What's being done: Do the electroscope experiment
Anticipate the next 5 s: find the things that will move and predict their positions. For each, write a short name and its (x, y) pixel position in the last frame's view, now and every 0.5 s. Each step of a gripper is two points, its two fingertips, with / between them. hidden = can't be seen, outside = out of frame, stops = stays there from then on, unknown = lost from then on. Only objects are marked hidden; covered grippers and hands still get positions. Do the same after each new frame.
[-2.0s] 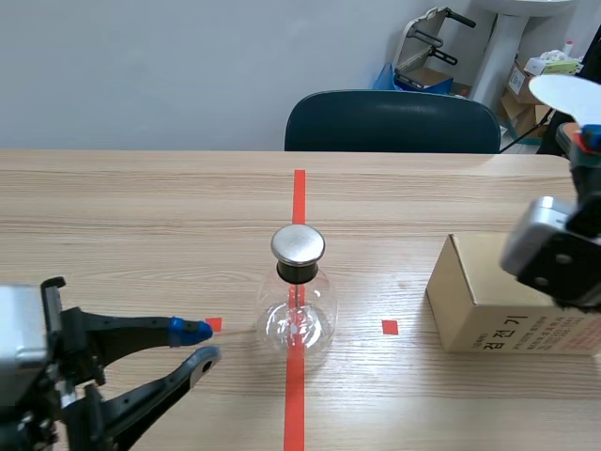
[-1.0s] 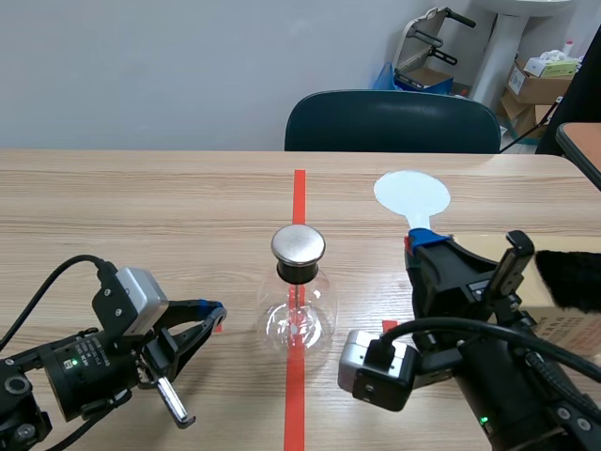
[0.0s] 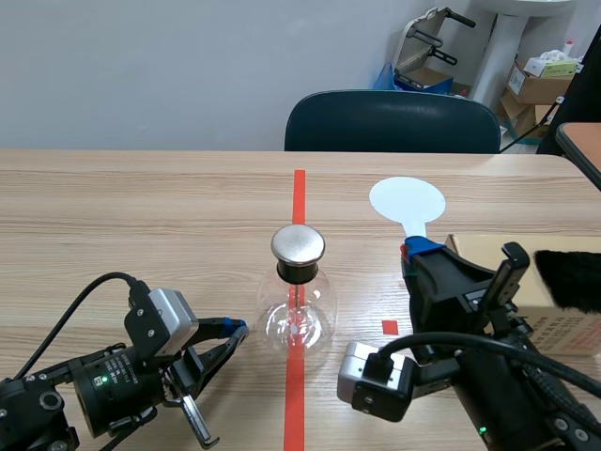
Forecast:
white plastic paddle: (408, 213) (408, 213) (408, 213) (408, 220) (409, 226) (413, 225) (413, 223) (413, 223) (413, 223) (413, 218) (384, 220)
robot's right gripper: (412, 254)/(412, 253) (412, 254)/(412, 253) (412, 254)/(412, 253) (412, 254)/(412, 253) (413, 265)/(414, 264) (415, 264)/(415, 263) (416, 261)/(416, 260) (416, 261)/(416, 260) (416, 261)/(416, 260) (416, 261)/(416, 260) (389, 261)/(390, 259)

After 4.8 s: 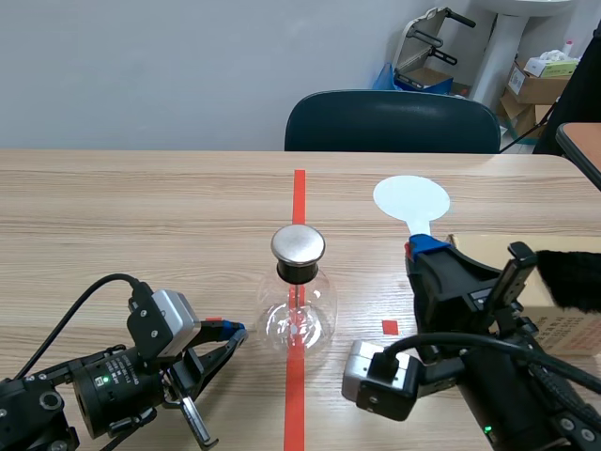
white plastic paddle: (413, 211) (339, 232) (312, 247) (334, 238) (422, 209) (443, 209) (365, 231) (316, 245) (327, 242) (402, 214) (467, 205)
robot's right gripper: (414, 252)/(415, 251) (354, 279)/(354, 278) (332, 295)/(332, 294) (347, 284)/(347, 283) (437, 246)/(438, 245) (434, 247)/(434, 245) (357, 277)/(357, 276) (332, 295)/(332, 294) (332, 295)/(332, 294) (401, 256)/(401, 255) (472, 242)/(472, 240)

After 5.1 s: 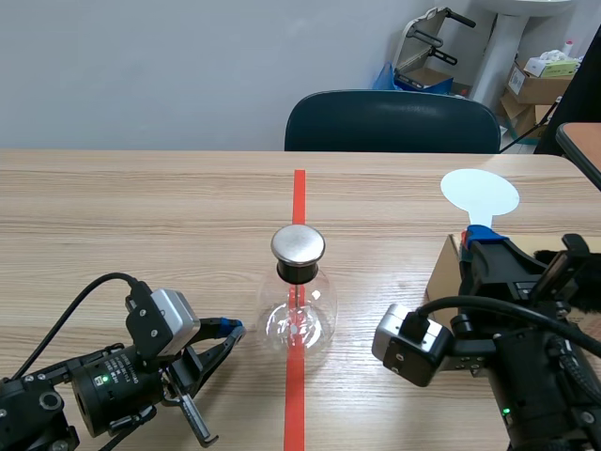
white plastic paddle: (479, 204) (479, 204) (479, 204) (434, 212) (390, 220) (346, 228) (325, 239) (309, 248) stops
robot's right gripper: (472, 242)/(472, 240) (472, 242)/(472, 240) (472, 242)/(472, 240) (472, 242)/(472, 240) (453, 243)/(454, 242) (361, 275)/(361, 273) (331, 296)/(331, 295) stops

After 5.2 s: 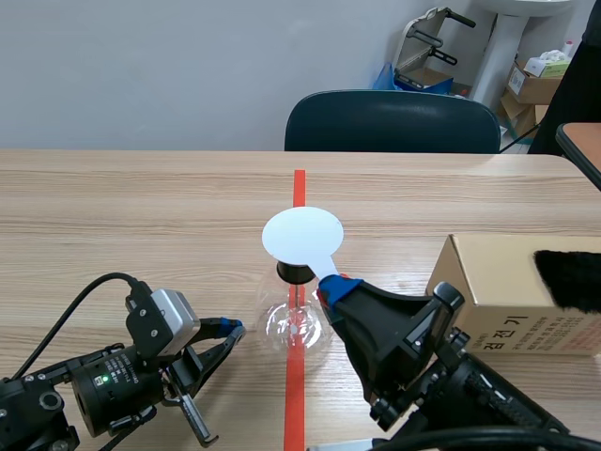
white plastic paddle: (309, 248) (309, 248) (309, 248) (316, 244) (369, 224) (447, 206) (389, 217) (318, 243) (327, 239) (371, 226) (440, 209)
robot's right gripper: (330, 297)/(330, 296) (330, 297)/(330, 296) (330, 297)/(330, 296) (330, 297)/(330, 296) (380, 265)/(380, 264) (457, 243)/(457, 242) (390, 260)/(390, 259) (331, 296)/(331, 295) (327, 299)/(328, 298) (387, 262)/(387, 260) (447, 244)/(448, 243)

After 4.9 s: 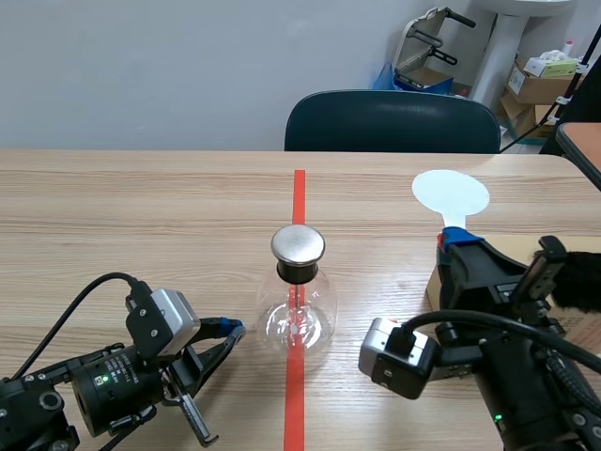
white plastic paddle: (451, 206) (398, 222) (346, 239) (310, 249) (339, 232) (425, 208) (450, 206) (455, 209) stops
robot's right gripper: (448, 244)/(448, 243) (392, 259)/(392, 258) (335, 292)/(336, 291) (326, 300)/(326, 299) (343, 287)/(343, 286) (430, 247)/(430, 246) (452, 244)/(452, 242) stops

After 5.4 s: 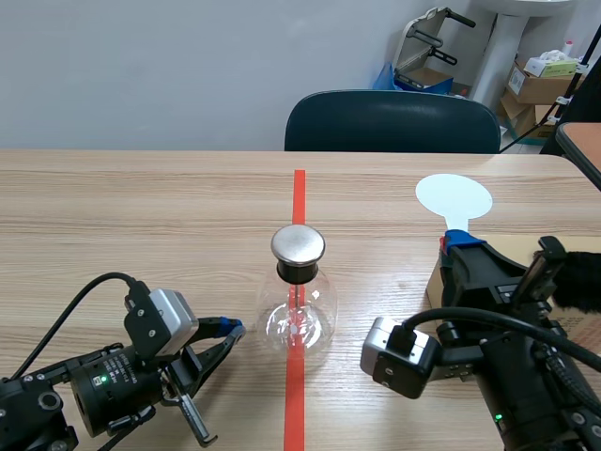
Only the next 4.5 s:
white plastic paddle: (454, 210) (463, 228) (493, 266) (516, 284) (511, 293) stops
robot's left gripper: (241, 327)/(241, 327) (215, 304)/(242, 340) (196, 327)/(220, 371) (157, 359)/(173, 422) (119, 328)/(125, 394) (115, 330)/(116, 403) (114, 329)/(113, 404) (114, 328)/(113, 404) (113, 326)/(114, 401) (111, 319)/(110, 394)
robot's right gripper: (450, 247)/(451, 246) (445, 238)/(445, 237) (523, 303)/(524, 302) (524, 322)/(525, 321) (515, 341)/(516, 340) (512, 356)/(531, 323) (503, 371)/(539, 305) stops

